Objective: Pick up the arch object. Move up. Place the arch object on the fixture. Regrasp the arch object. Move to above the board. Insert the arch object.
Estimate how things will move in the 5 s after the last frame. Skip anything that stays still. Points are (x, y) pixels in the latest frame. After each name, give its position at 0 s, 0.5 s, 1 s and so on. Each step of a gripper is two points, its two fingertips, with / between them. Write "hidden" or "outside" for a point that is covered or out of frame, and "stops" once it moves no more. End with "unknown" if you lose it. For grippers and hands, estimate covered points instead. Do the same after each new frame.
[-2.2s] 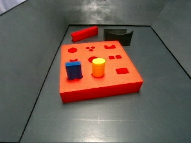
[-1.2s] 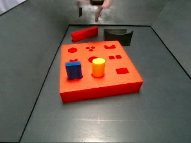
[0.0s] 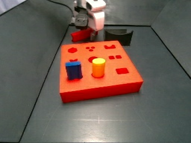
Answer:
red arch block: (84, 34) (85, 34) (84, 35) (84, 33) (84, 25) (84, 16) (84, 7) (84, 0) (95, 0) (104, 0) (113, 0)
gripper: (92, 40)/(83, 33) (89, 38)/(85, 36) (88, 39)/(84, 36) (89, 38)/(85, 35) (88, 30)/(84, 27) (89, 21)/(84, 19) (88, 10)/(84, 8) outside outside outside (115, 0)/(106, 1)

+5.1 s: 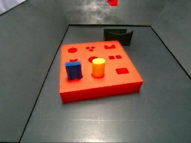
red arch block: (114, 0) (117, 1) (120, 2) (121, 9) (120, 22) (120, 28) stops
gripper: (117, 2)/(108, 3) (123, 4)/(114, 4) (127, 4)/(117, 4) (124, 16)/(116, 16) (123, 30)/(115, 30) (123, 32)/(115, 32) (130, 28)/(112, 27) (133, 14)/(113, 14) (139, 1)/outside outside outside

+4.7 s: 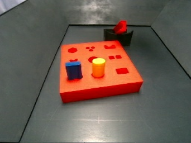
red arch block: (119, 30) (119, 30) (119, 30) (119, 30) (119, 30) (119, 30) (119, 30) (119, 30) (121, 26) (125, 7) (128, 1)
gripper: outside outside outside outside outside outside (134, 14)/(113, 14) (131, 28)/(112, 28) (126, 26)/(118, 26) (131, 10)/(122, 10) outside

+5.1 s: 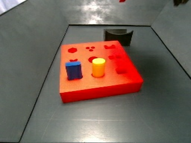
red arch block: (129, 0) (120, 0) (110, 0) (101, 0) (95, 0) (104, 1) (106, 8) (111, 12) (113, 16) (112, 20) (111, 24)
gripper: outside outside outside outside outside outside outside (119, 1)/outside (117, 10)/(111, 6) (114, 18)/(110, 14) (112, 19)/(109, 16)

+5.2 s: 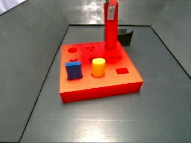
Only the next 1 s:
red arch block: (111, 26) (109, 31) (106, 36)
red-orange board with shaped holes: (98, 69) (95, 69) (92, 69)
blue peg: (74, 72) (71, 72) (67, 72)
yellow oval peg: (98, 69) (95, 69) (92, 69)
gripper: (112, 20)/(109, 16) (104, 25)/(103, 20) (109, 31)/(107, 27)

